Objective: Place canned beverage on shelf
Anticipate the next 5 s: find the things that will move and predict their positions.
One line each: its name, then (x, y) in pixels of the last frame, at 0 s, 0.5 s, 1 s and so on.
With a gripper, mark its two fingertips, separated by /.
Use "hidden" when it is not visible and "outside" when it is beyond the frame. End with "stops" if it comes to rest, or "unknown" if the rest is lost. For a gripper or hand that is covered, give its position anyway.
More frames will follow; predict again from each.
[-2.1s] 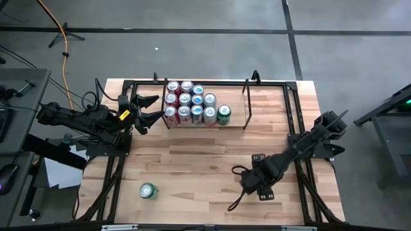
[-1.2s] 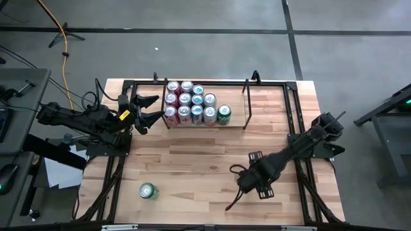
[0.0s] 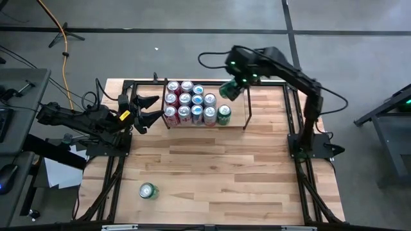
green soda can: (229, 90) (228, 92) (226, 95) (225, 99) stops
robot's right gripper: (229, 93)/(238, 85) (226, 91)/(235, 85) (222, 97)/(232, 92) (221, 99)/(232, 93) (220, 100)/(231, 94) (220, 100)/(231, 94) (220, 95)/(231, 89) (225, 82)/(236, 76) (228, 85)/(232, 82) (226, 87)/(227, 86) (226, 90)/(226, 90)

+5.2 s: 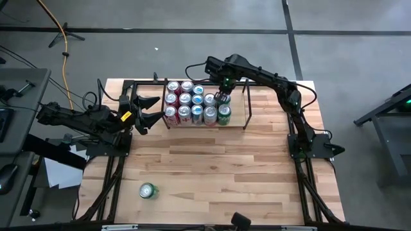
green soda can: (149, 191) (149, 191) (149, 191) (149, 191) (149, 191) (149, 191) hidden hidden (173, 147) (183, 114) (188, 114)
robot's left gripper: (160, 99)/(163, 110) (161, 99)/(163, 111) (166, 105)/(169, 117) (171, 116)/(173, 131) (150, 158)/(148, 176) (146, 175)/(142, 193) (152, 183)/(149, 200) (152, 182)/(150, 193) (175, 132)/(176, 144) (179, 103)/(183, 113) (185, 104)/(188, 114)
robot's right gripper: (226, 92)/(226, 92) (229, 85)/(229, 85) (237, 78)/(237, 78) (241, 88)/(241, 88) (247, 88)/(247, 88) (248, 88)/(248, 88) (247, 90)/(247, 90) (250, 91)/(250, 91) (241, 116)/(241, 116) (217, 127)/(218, 120) (215, 129)/(216, 112)

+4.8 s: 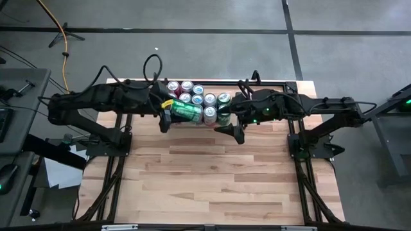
green soda can: (186, 112) (191, 117) (196, 124) (202, 124) (212, 124) (220, 123) (217, 117) (210, 120) (209, 119) (200, 110) (208, 108)
robot's left gripper: (182, 102)/(186, 112) (188, 108)/(191, 118) (195, 113)/(197, 125) (201, 114)/(203, 126) (199, 115)/(200, 131) (184, 108)/(188, 122) (207, 105)/(209, 116) (212, 105)/(213, 117) (206, 106)/(207, 113) (194, 100)/(197, 106) (203, 97)/(208, 104)
robot's right gripper: (215, 129)/(216, 113) (215, 129)/(216, 111) (203, 136)/(204, 118) (198, 136)/(200, 119) (203, 135)/(206, 122) (223, 134)/(225, 122) (212, 129)/(211, 120) (205, 134)/(204, 124) (209, 134)/(209, 123) (217, 122)/(219, 111) (217, 121)/(222, 105)

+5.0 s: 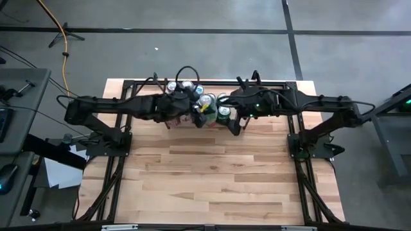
green soda can: (208, 108) (209, 110) (210, 111) (211, 113) (212, 113) (212, 114) (217, 111) (226, 104) (230, 84) (223, 80) (223, 85)
robot's left gripper: (203, 97)/(208, 104) (200, 80)/(206, 84) (202, 96)/(204, 104) (209, 103)/(210, 112) (210, 105)/(211, 114) (210, 104)/(211, 115) (207, 99)/(209, 117) (183, 95)/(188, 110) (170, 94)/(176, 107) (171, 98)/(174, 110) (171, 99)/(168, 110)
robot's right gripper: (217, 121)/(222, 105) (211, 106)/(224, 92) (214, 122)/(217, 101) (213, 123)/(214, 102) (208, 121)/(209, 105) (209, 118)/(210, 106) (214, 121)/(214, 109) (227, 106)/(228, 94) (229, 79)/(233, 69) (223, 79)/(223, 70) (225, 83)/(224, 74)

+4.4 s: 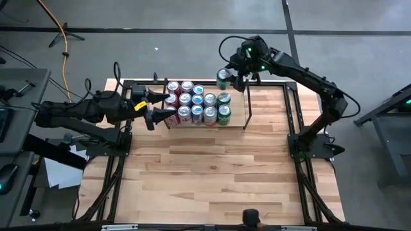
green soda can: (223, 80) (223, 84) (223, 89) stops
green soda can: (223, 115) (224, 115) (224, 116) (225, 132) (226, 152) (226, 164) stops
robot's left gripper: (170, 95)/(174, 107) (171, 101)/(168, 112) (171, 99)/(168, 109) (171, 99)/(168, 109) (171, 100)/(168, 109) (171, 100)/(168, 109) stops
robot's right gripper: (223, 78)/(225, 68) (226, 81)/(225, 72) (223, 88)/(222, 80) (224, 92)/(223, 85) (225, 92)/(223, 83) (225, 92)/(223, 83) (224, 91)/(223, 82) (225, 93)/(224, 84) (226, 93)/(225, 80) (224, 86)/(224, 72) (220, 64)/(228, 53)

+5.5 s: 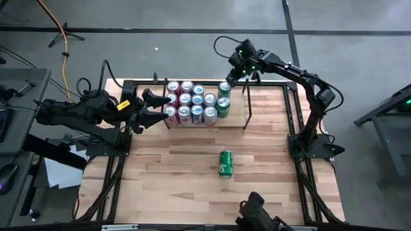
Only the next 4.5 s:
robot's left gripper: (171, 100)/(168, 112) (172, 102)/(170, 114) (172, 103)/(172, 116) (172, 103)/(172, 116) (172, 103)/(172, 116) (172, 107)/(174, 121) (182, 122)/(183, 132) (183, 121)/(182, 129) (180, 117)/(179, 125) (180, 116)/(179, 125)
robot's right gripper: (228, 75)/(229, 75) (225, 79)/(225, 79) (224, 80)/(224, 80) (224, 81)/(224, 81) (223, 84)/(223, 84) (230, 83)/(230, 83) (236, 142)/(236, 142) (234, 162)/(229, 151) (231, 162)/(218, 151) (233, 167)/(221, 157)

